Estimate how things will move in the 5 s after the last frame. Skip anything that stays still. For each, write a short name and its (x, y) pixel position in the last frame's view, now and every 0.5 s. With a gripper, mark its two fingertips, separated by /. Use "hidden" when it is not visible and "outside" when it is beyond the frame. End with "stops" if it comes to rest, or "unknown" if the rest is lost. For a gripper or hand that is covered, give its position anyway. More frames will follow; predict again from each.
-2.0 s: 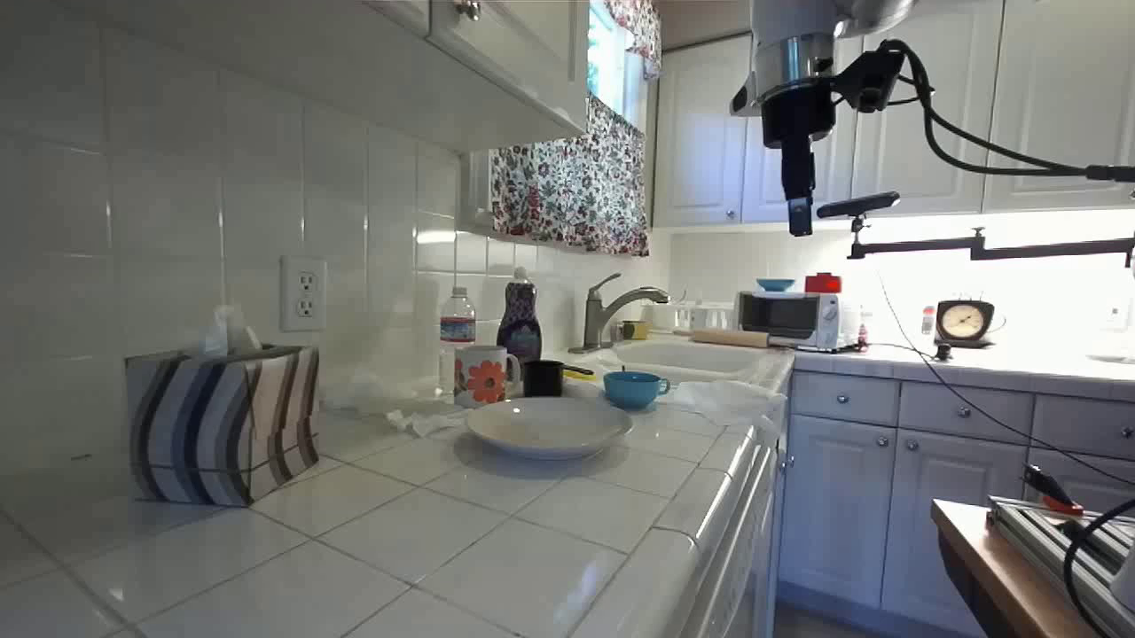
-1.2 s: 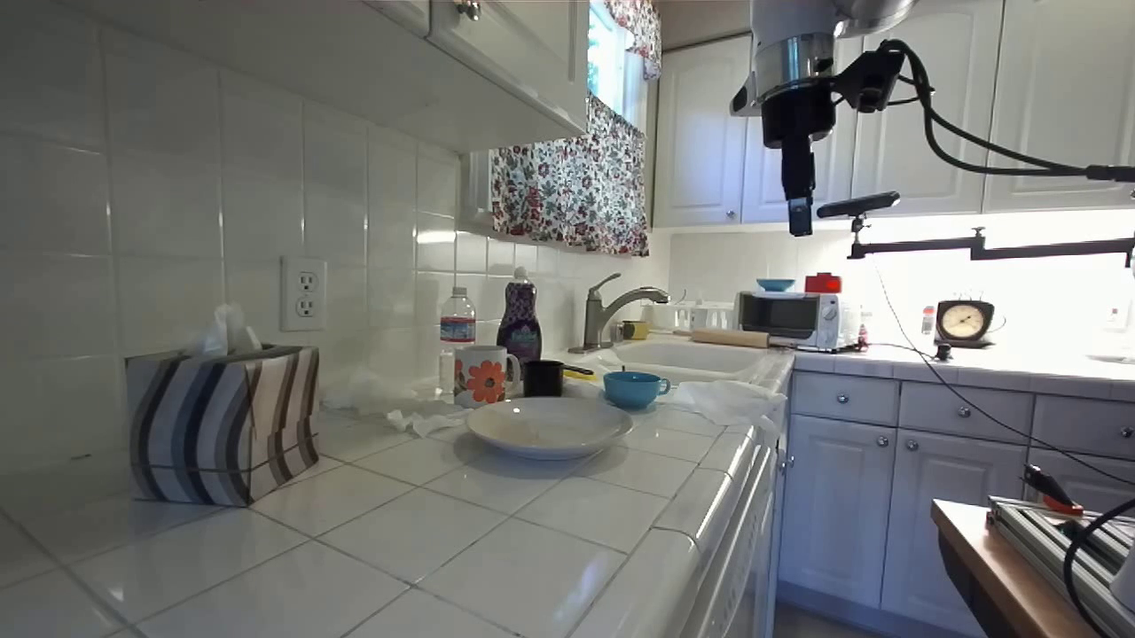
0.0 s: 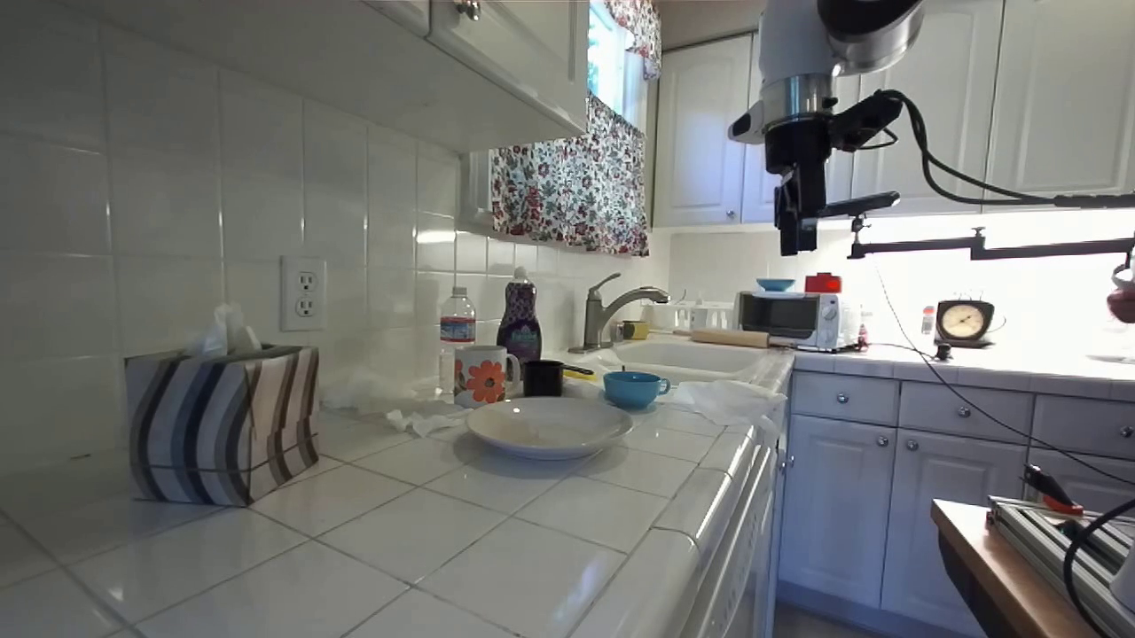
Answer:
gripper: (789, 256)/(805, 252) (778, 274)/(797, 273) (770, 279)/(796, 279) (745, 308)/(782, 312) (713, 325)/(749, 332) (716, 326)/(751, 333) (701, 342)/(732, 353) (673, 354)/(702, 368) (656, 359)/(685, 373) (653, 366)/(682, 380) (656, 375)/(680, 386)

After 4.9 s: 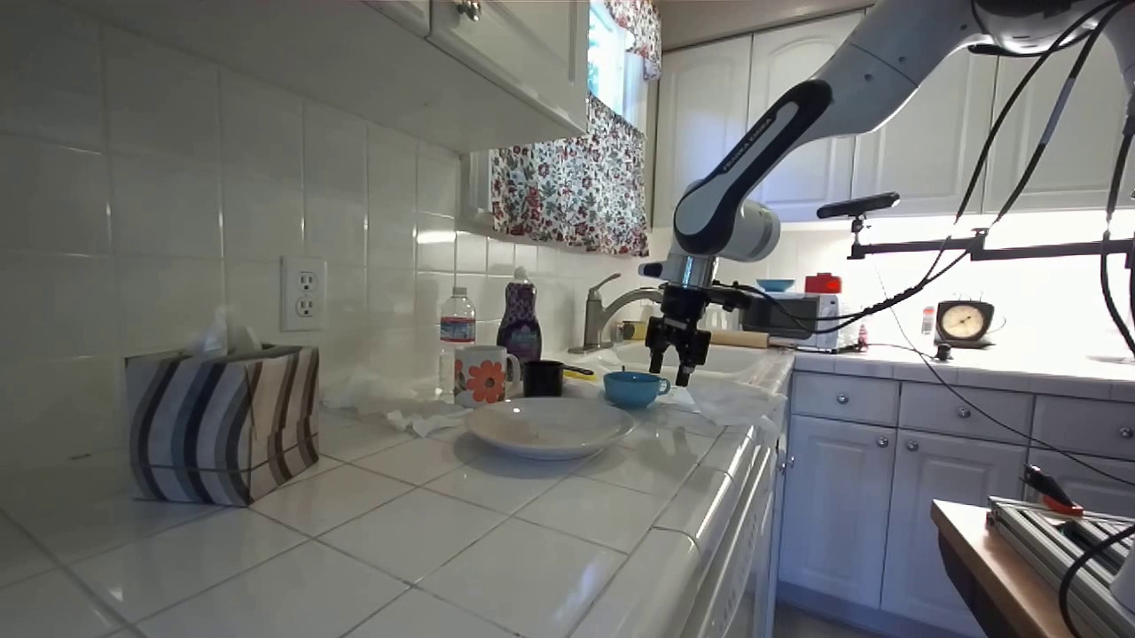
blue teacup: (633, 388) (633, 388) (633, 388) (632, 388) (631, 388) (631, 386) (634, 386) (635, 386) (635, 383) (635, 372) (635, 358)
gripper: (655, 374)/(680, 386) (658, 378)/(677, 388) (649, 377)/(666, 387) (648, 382)/(663, 390) (654, 390)/(661, 394) (656, 392)/(660, 394) (659, 389)/(662, 392) (660, 390)/(664, 392) (660, 386)/(664, 388) (661, 376)/(665, 378) (661, 359)/(665, 360)

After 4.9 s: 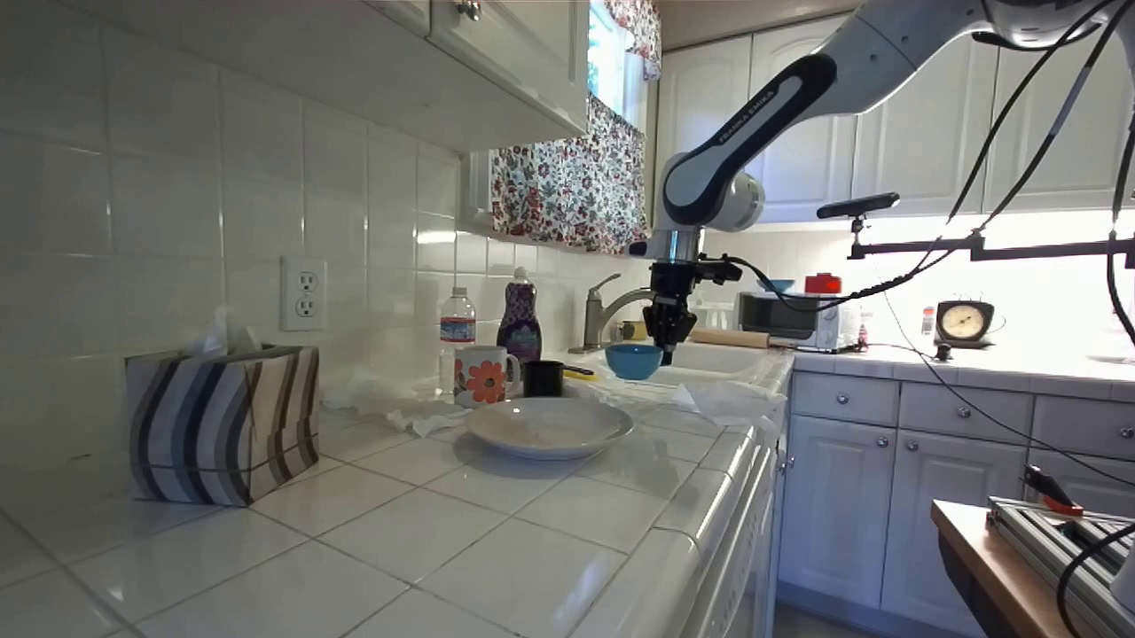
blue teacup: (635, 362) (634, 348) (633, 344) (627, 350) (615, 353) (597, 348) (580, 349) (565, 349) (552, 347) stops
gripper: (661, 364)/(665, 365) (660, 349)/(664, 350) (659, 345)/(663, 346) (656, 350)/(660, 351) (642, 354)/(646, 355) (623, 349)/(627, 350) (606, 352)/(610, 353) (591, 352)/(595, 353) (578, 350)/(581, 351) stops

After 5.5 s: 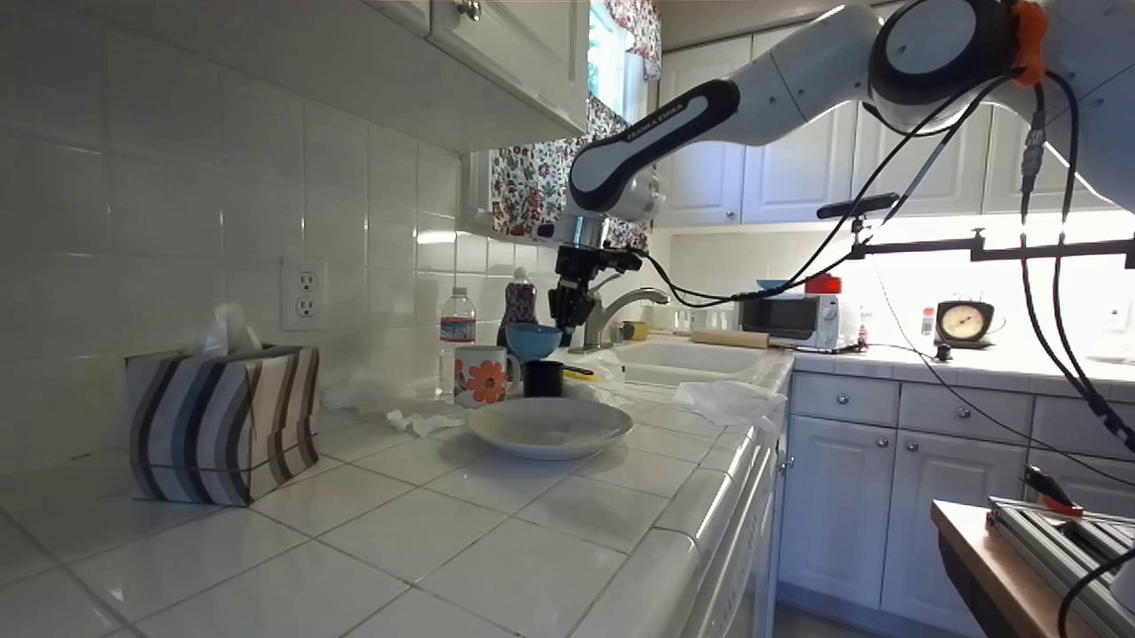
blue teacup: (534, 340) (519, 338) (507, 335) (502, 335) (497, 335) (494, 336) (493, 339) (492, 339) (487, 336) (476, 331) (467, 327)
gripper: (561, 345)/(564, 346) (545, 344)/(549, 346) (533, 342)/(537, 343) (527, 341)/(530, 343) (523, 340)/(526, 342) (520, 342)/(523, 343) (521, 344)/(524, 346) (521, 347)/(524, 349) (514, 340)/(517, 342) (502, 338)/(505, 340) (494, 333)/(497, 336)

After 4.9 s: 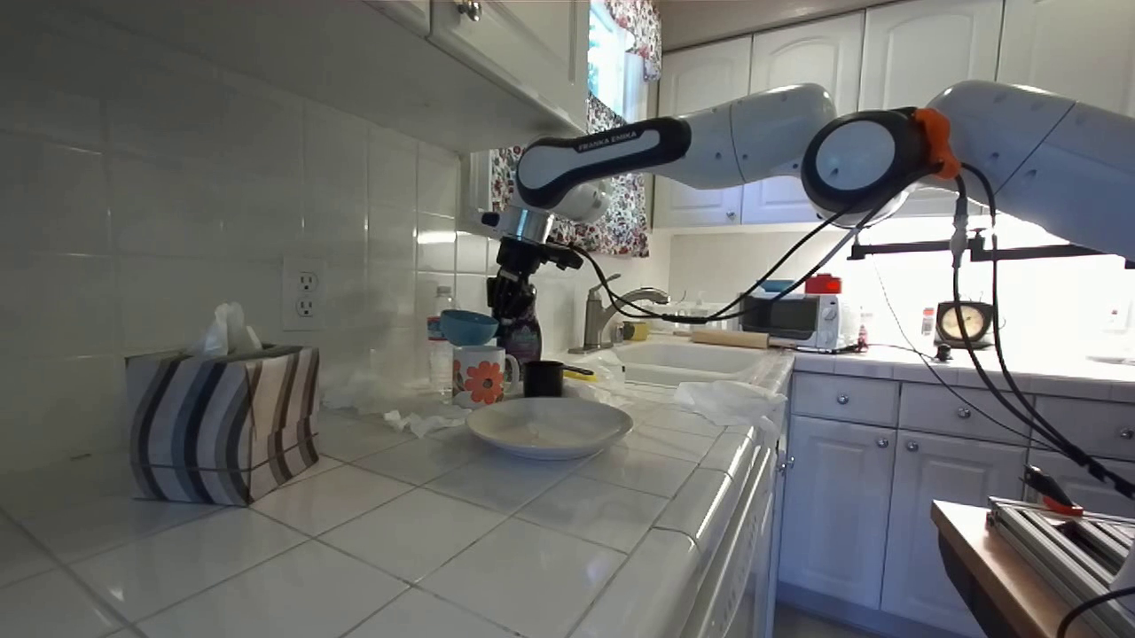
gripper: (496, 335)/(499, 337) (489, 330)/(493, 332) (484, 326)/(487, 328) (479, 324)/(483, 326) (478, 322)/(482, 325) (479, 322)/(483, 325) (480, 322)/(484, 325) (480, 325)/(484, 327) (477, 331)/(481, 333) stops

